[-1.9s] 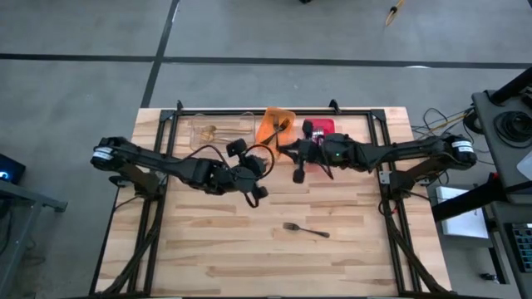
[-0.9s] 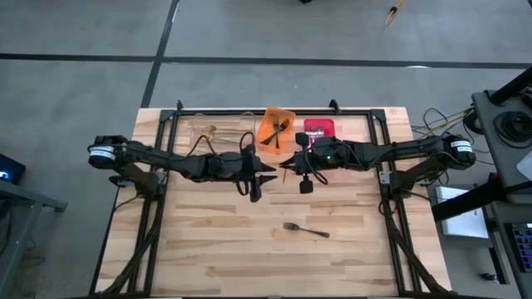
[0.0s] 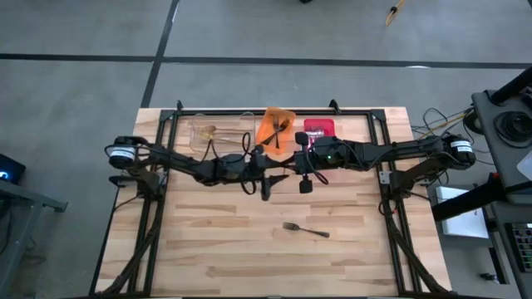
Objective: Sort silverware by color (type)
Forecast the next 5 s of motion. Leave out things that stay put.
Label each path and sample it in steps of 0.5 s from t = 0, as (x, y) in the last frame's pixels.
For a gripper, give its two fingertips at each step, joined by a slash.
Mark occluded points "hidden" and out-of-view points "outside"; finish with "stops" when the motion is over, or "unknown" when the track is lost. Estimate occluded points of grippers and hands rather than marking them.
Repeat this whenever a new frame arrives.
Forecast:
gold fork: (285, 170) (285, 169) (286, 164) (278, 145) (261, 140) (245, 136) (237, 134) (243, 137) (246, 137) stops
robot's left gripper: (286, 165)/(288, 174) (290, 168)/(290, 170) (289, 166)/(289, 166) (280, 145)/(280, 145) (253, 124)/(253, 124) (230, 123)/(230, 123) (236, 126)/(236, 126) (242, 129)/(242, 129) (245, 129)/(245, 129) stops
robot's right gripper: (279, 165)/(278, 165) (278, 165)/(278, 165) (279, 163)/(279, 159) (277, 153)/(278, 146) (278, 152)/(279, 145) (263, 151)/(264, 144) (249, 145)/(251, 138) (249, 142)/(251, 136) stops

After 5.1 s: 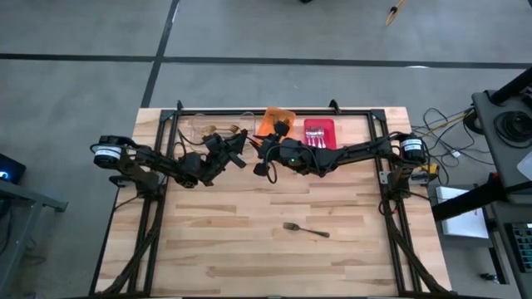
gold fork: (248, 138) (249, 139) (248, 140) (246, 132) (243, 126) (234, 127) (227, 130) stops
robot's left gripper: (246, 130)/(246, 130) (247, 130)/(247, 130) (246, 130)/(247, 131) (237, 125)/(245, 133) (215, 120)/(226, 131) (193, 111)/(205, 121) (191, 110)/(203, 121) (197, 115)/(209, 126) (215, 131)/(221, 143) (219, 132)/(222, 144) (223, 130)/(226, 140)
robot's right gripper: (251, 141)/(253, 136) (252, 140)/(252, 139) (252, 141)/(252, 140) (253, 136)/(254, 135) (249, 129)/(249, 129) (237, 124)/(237, 124) (229, 132)/(229, 132) stops

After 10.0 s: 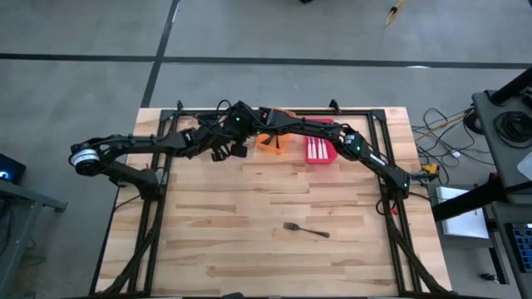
robot's left gripper: (225, 132)/(225, 132) (224, 133)/(224, 133) (220, 133)/(220, 133) (218, 137)/(218, 137) (221, 140)/(221, 140) (220, 138)/(221, 142) (220, 130)/(222, 135) (213, 133)/(215, 137) (214, 129)/(216, 133) (216, 126)/(218, 129) (222, 124)/(224, 128)
robot's right gripper: (227, 136)/(228, 136) (228, 139)/(228, 133) (240, 137)/(241, 131) (248, 133)/(248, 127) (251, 134)/(252, 128) (251, 134)/(252, 128) (257, 137)/(258, 131) (254, 152)/(254, 146) (253, 169)/(253, 163) (263, 170)/(263, 166) (265, 150)/(266, 147)

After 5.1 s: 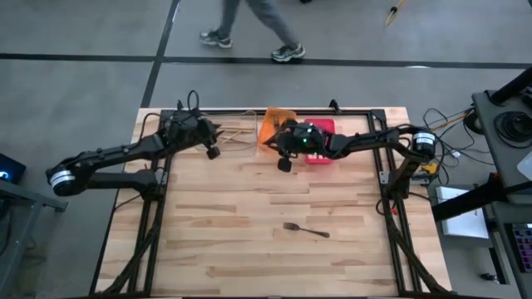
black fork: (306, 230) (306, 230) (306, 230) (306, 230) (306, 230) (306, 230) (306, 230) (305, 230) (297, 227) (276, 216) (266, 212)
robot's left gripper: (222, 126)/(224, 130) (220, 120)/(222, 123) (220, 120)/(222, 124) (221, 121)/(224, 125) (232, 137)/(234, 141) (242, 159)/(243, 163) (242, 161)/(243, 166) (242, 161)/(243, 166) (242, 161)/(243, 166) (243, 171)/(243, 177) (240, 193)/(238, 199)
robot's right gripper: (267, 147)/(267, 144) (265, 143)/(266, 140) (269, 163)/(270, 160) (280, 195)/(281, 192) (299, 217)/(298, 213) (303, 227)/(303, 220) (302, 236)/(302, 225) (300, 233)/(299, 229) (294, 226)/(294, 226) (272, 217)/(272, 217) (259, 218)/(259, 218)

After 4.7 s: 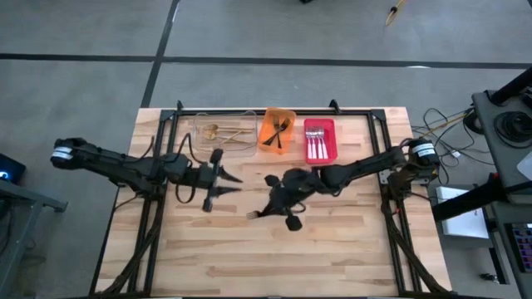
black fork: (269, 213) (265, 212) (262, 211) (259, 211) (255, 208) (250, 197) (238, 170) (236, 162) (240, 163) (242, 162) (246, 163)
robot's left gripper: (243, 182)/(242, 188) (243, 194)/(241, 200) (251, 197)/(247, 209) (259, 204)/(253, 217) (258, 206)/(258, 207) (252, 195)/(252, 195) (238, 153)/(238, 153) (237, 148)/(237, 148) (240, 148)/(240, 148) (241, 148)/(241, 148) (245, 150)/(245, 150)
robot's right gripper: (263, 217)/(263, 217) (257, 217)/(257, 217) (255, 216)/(255, 216) (254, 215)/(254, 215) (254, 213)/(253, 212) (252, 200)/(250, 196) (246, 164)/(247, 160) (248, 159)/(250, 154) (245, 164)/(249, 156) (242, 166)/(245, 159) (243, 159)/(247, 153)

